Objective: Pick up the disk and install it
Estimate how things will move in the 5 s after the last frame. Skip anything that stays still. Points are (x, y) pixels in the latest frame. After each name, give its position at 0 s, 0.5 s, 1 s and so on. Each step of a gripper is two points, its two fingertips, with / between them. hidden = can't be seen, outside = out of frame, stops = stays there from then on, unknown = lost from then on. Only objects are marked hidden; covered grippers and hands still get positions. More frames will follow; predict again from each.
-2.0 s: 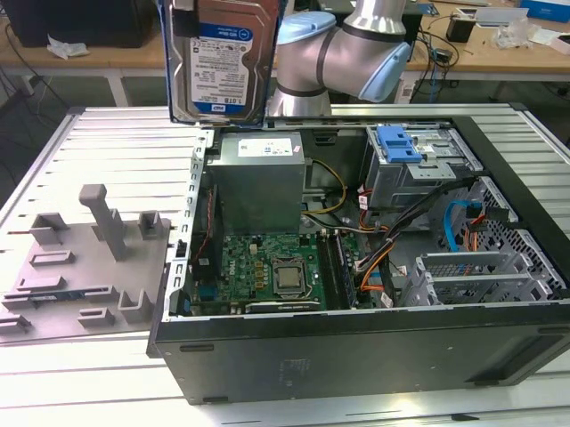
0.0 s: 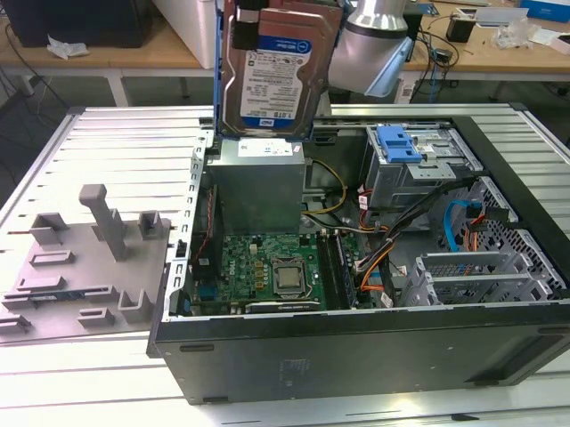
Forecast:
hard disk in blue caddy: (273, 68) (289, 71) (301, 75) (313, 79) (326, 84) (339, 88) (353, 93) (370, 100) (383, 106) stops
gripper: (246, 40)/(249, 54) (261, 43)/(264, 58) (273, 46)/(277, 61) (284, 49)/(289, 64) (296, 52)/(302, 69) (310, 57)/(317, 74) (324, 62)/(332, 79) (340, 69)/(350, 87) (352, 74)/(362, 93) (356, 77)/(366, 96) (356, 77)/(367, 96)

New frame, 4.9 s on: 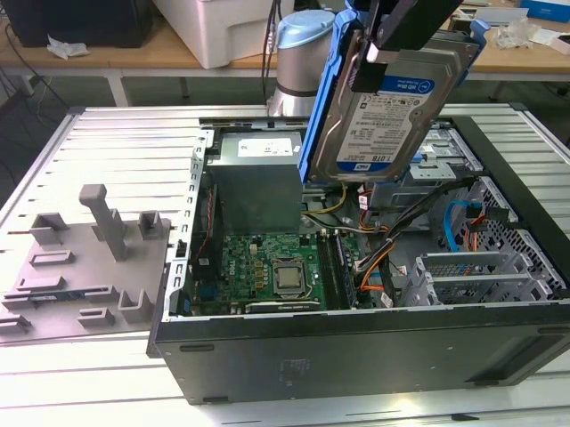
hard disk in blue caddy: (386, 109) (386, 109) (386, 109) (386, 109) (395, 111) (405, 112) (414, 114) (421, 115) (428, 117) (435, 119) (438, 120)
gripper: (356, 77)/(366, 96) (356, 78)/(367, 97) (356, 78)/(367, 97) (356, 78)/(367, 97) (360, 79)/(371, 98) (368, 81)/(380, 100) (378, 84)/(390, 103) (387, 86)/(400, 104) (396, 89)/(409, 107) stops

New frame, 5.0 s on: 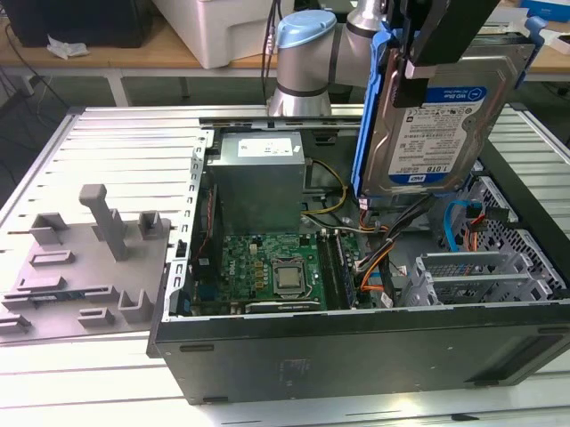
hard disk in blue caddy: (438, 120) (441, 122) (444, 124) (450, 126) (461, 131) (476, 137) (492, 142) (501, 146) (511, 150) (520, 156) (527, 163)
gripper: (399, 91)/(408, 110) (403, 92)/(411, 111) (406, 92)/(415, 111) (412, 95)/(421, 114) (424, 99)/(434, 119) (438, 105)/(449, 125) (452, 109)/(464, 129) (461, 113)/(474, 133) (471, 116)/(485, 137) (482, 121)/(496, 142) (489, 128)/(504, 149)

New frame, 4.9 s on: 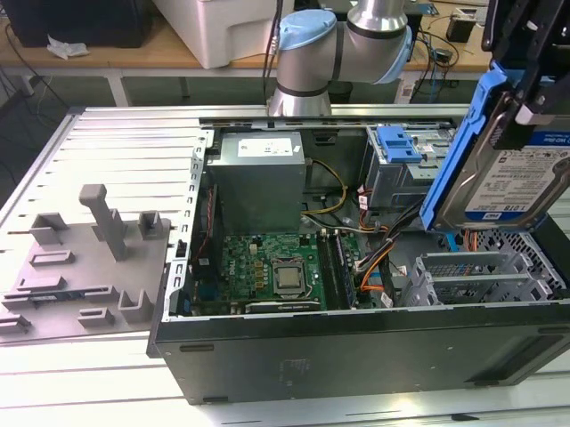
hard disk in blue caddy: (526, 162) (532, 166) (536, 170) (538, 175) (537, 180) (535, 185) (533, 190) (532, 193) (530, 195) (529, 198) (527, 201)
gripper: (488, 127)/(503, 148) (495, 131)/(510, 152) (498, 135)/(513, 157) (500, 141)/(515, 162) (499, 147)/(514, 168) (496, 151)/(511, 173) (495, 156)/(509, 178) (493, 159)/(507, 181) (493, 162)/(506, 183) (491, 165)/(505, 187) (489, 168)/(503, 190)

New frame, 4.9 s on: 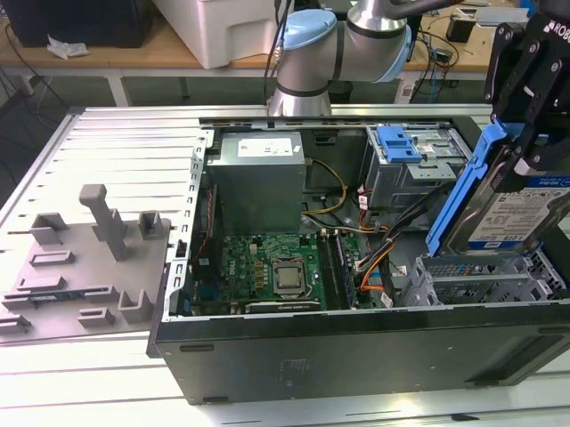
hard disk in blue caddy: (527, 200) (525, 204) (523, 206) (522, 208) (521, 209) (520, 210) (520, 211) (521, 211) stops
gripper: (489, 167)/(503, 189) (487, 171)/(501, 193) (486, 174)/(500, 195) (485, 176)/(498, 198) (484, 178)/(497, 200) (483, 179)/(497, 201) stops

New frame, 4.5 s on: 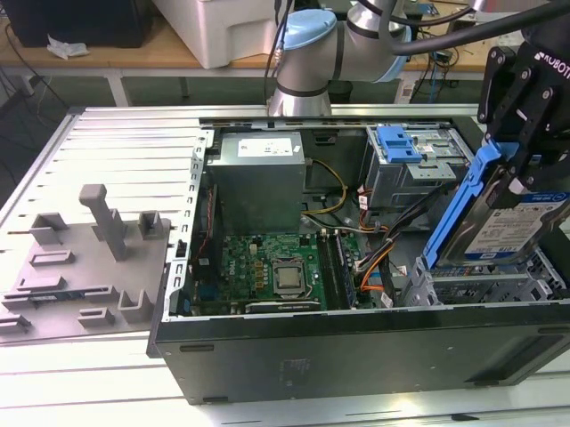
hard disk in blue caddy: (521, 214) (521, 216) (520, 217) (520, 219) (519, 220) (517, 222) (516, 223) (514, 226) (512, 228) (511, 230) (509, 233)
gripper: (485, 182)/(498, 204) (485, 183)/(498, 205) (484, 184)/(498, 206) (484, 186)/(497, 208) (483, 188)/(496, 210) (482, 190)/(495, 212) (481, 191)/(494, 213) (479, 194)/(492, 216) (478, 196)/(491, 218) (477, 199)/(489, 221) (475, 202)/(487, 224)

